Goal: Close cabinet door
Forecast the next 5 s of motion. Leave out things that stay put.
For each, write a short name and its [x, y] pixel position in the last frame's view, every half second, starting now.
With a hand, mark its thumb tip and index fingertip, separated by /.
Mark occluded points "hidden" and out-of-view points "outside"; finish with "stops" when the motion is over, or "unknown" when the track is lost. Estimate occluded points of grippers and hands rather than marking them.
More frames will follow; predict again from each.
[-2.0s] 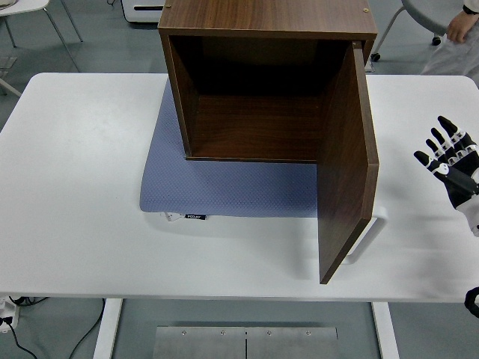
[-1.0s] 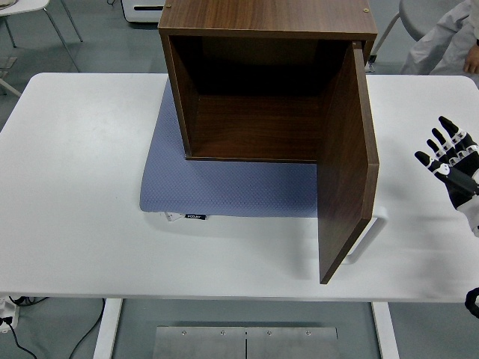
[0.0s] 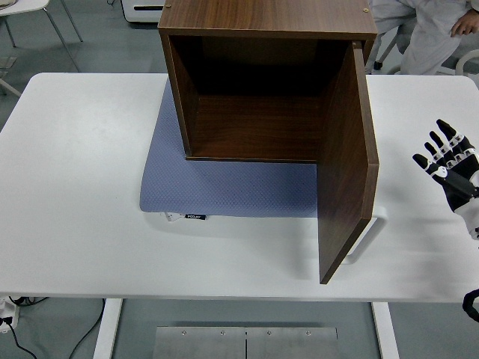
wooden cabinet door with white handle: [347, 162] [347, 162] [347, 162] [347, 162] [347, 162] [347, 162] [347, 162] [347, 162] [347, 162] [321, 159] [300, 150]
black and white robot hand: [414, 156]/[438, 120] [418, 153]/[443, 116] [428, 156]/[450, 115] [432, 168]/[448, 120] [425, 196]/[436, 142] [415, 232]/[421, 176] [397, 256]/[400, 196] [376, 263]/[380, 200] [353, 257]/[365, 192] [334, 246]/[335, 175] [307, 239]/[307, 166]

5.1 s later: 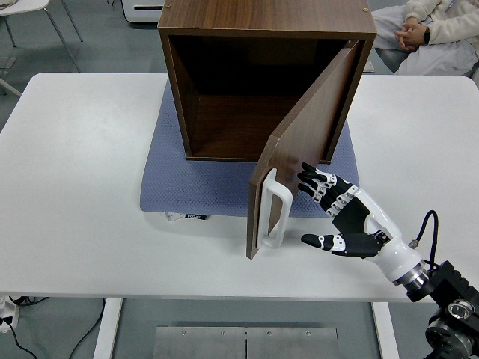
wooden cabinet door with white handle: [296, 149] [283, 137] [274, 128] [273, 126] [270, 121] [266, 113] [265, 106] [264, 100] [264, 97] stops
black and white robot hand: [302, 239]/[302, 165] [275, 227]/[281, 151] [252, 218]/[261, 144] [234, 234]/[241, 157] [224, 221]/[232, 146] [231, 188]/[242, 120] [229, 164]/[244, 93] [231, 143]/[245, 76] [238, 134]/[250, 75] [242, 141]/[254, 83] [258, 151]/[270, 89]

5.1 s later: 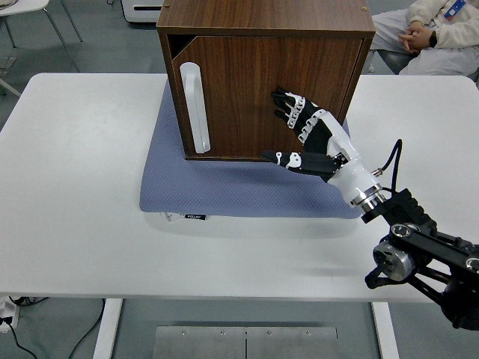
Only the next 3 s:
black and white robot hand: [262, 154]/[275, 90] [293, 181]/[305, 115] [338, 179]/[352, 120] [366, 159]/[385, 111] [385, 151]/[406, 109] [391, 159]/[412, 119] [401, 159]/[423, 118]

